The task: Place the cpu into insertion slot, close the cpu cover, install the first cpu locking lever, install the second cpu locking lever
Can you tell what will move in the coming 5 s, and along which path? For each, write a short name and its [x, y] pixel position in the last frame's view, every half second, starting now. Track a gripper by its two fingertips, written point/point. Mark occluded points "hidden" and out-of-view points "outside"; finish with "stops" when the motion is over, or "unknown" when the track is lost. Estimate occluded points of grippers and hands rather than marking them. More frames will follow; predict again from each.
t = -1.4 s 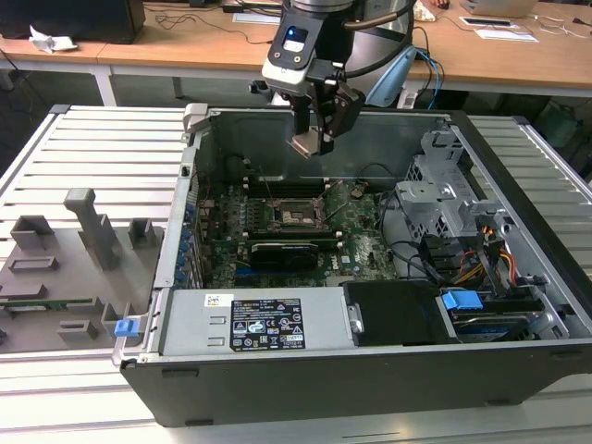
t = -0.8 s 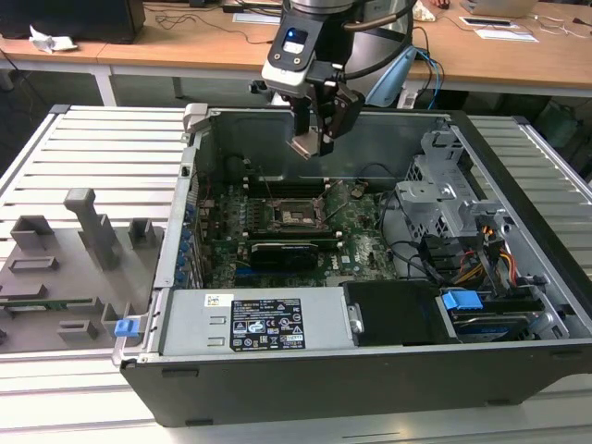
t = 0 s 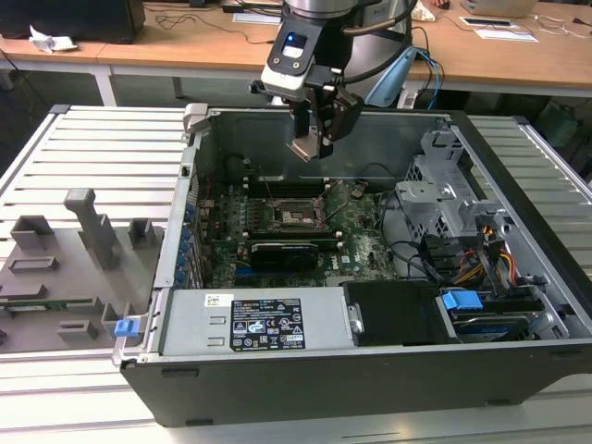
gripper: [322, 157]/[302, 141] [322, 158]/[302, 142] [321, 159]/[302, 142] [321, 159]/[302, 143] [321, 160]/[302, 143] [321, 161]/[302, 144] [321, 162]/[302, 145] [320, 166]/[302, 149] stops

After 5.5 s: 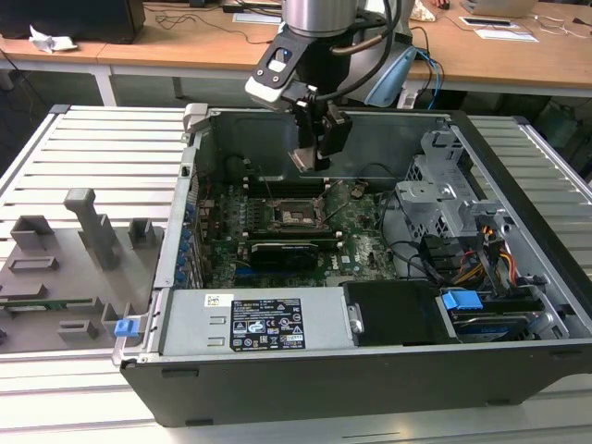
silver CPU chip: [308, 158] [308, 159] [308, 161] [307, 166] [306, 170] [306, 173] [306, 174] stops
gripper: [319, 170]/[307, 152] [319, 171]/[307, 152] [318, 171]/[307, 153] [317, 180]/[308, 161] [315, 183]/[309, 164] [314, 185]/[308, 166] [314, 187]/[308, 167] stops

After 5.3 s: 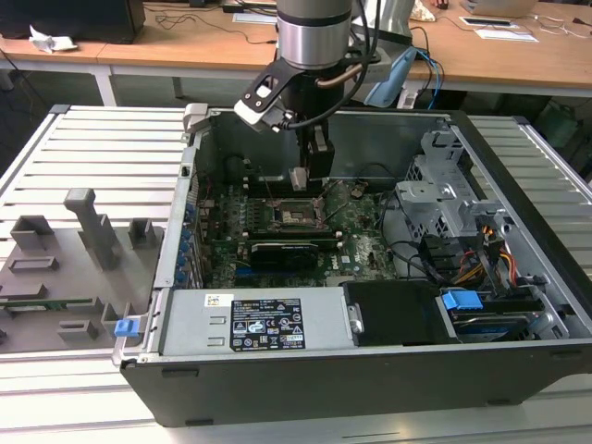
silver CPU chip: [305, 179] [305, 179] [305, 181] [304, 184] [303, 188] [302, 190] [301, 192] [300, 194] [300, 196] stops
gripper: [313, 190]/[307, 171] [313, 191]/[307, 171] [313, 192]/[307, 173] [311, 198]/[306, 179] [310, 201]/[306, 182] [309, 204]/[305, 184] [308, 205]/[304, 185] [307, 206]/[304, 187] [306, 208]/[303, 189] [304, 211]/[302, 192] [301, 211]/[299, 192]

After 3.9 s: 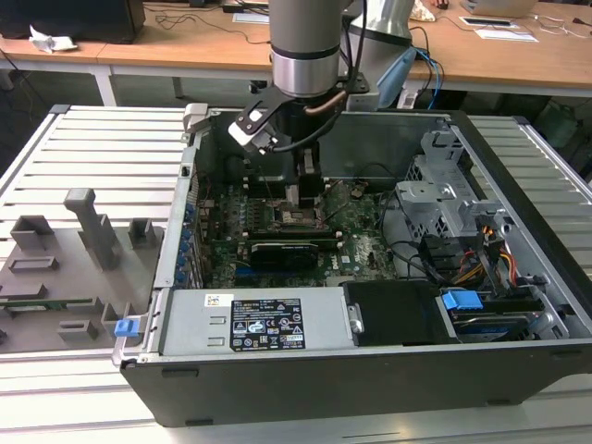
silver CPU chip: [300, 196] [299, 198] [298, 200] [298, 201] [297, 203] [297, 205] [297, 208] stops
gripper: [306, 208]/[304, 189] [305, 210]/[302, 191] [302, 212]/[299, 193] [301, 213]/[299, 194] [301, 215]/[298, 196] [301, 217]/[298, 198] [300, 219]/[298, 200] [300, 221]/[298, 203] stops

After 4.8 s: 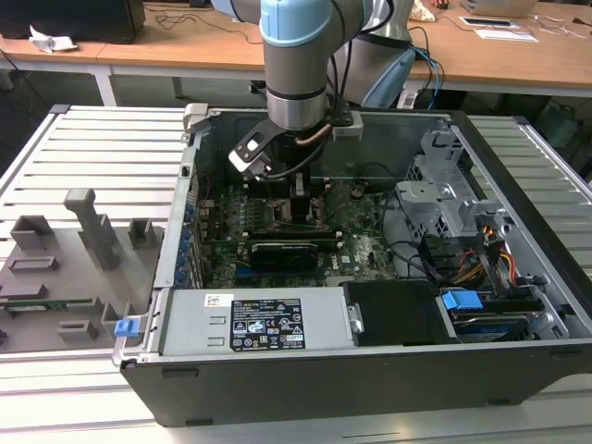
gripper: [299, 223]/[298, 205] [299, 223]/[298, 205] [299, 224]/[298, 206] [299, 225]/[298, 207] [299, 225]/[298, 207] [299, 226]/[298, 204] [299, 223]/[298, 202] [299, 217]/[299, 207] [299, 211]/[299, 210] stops

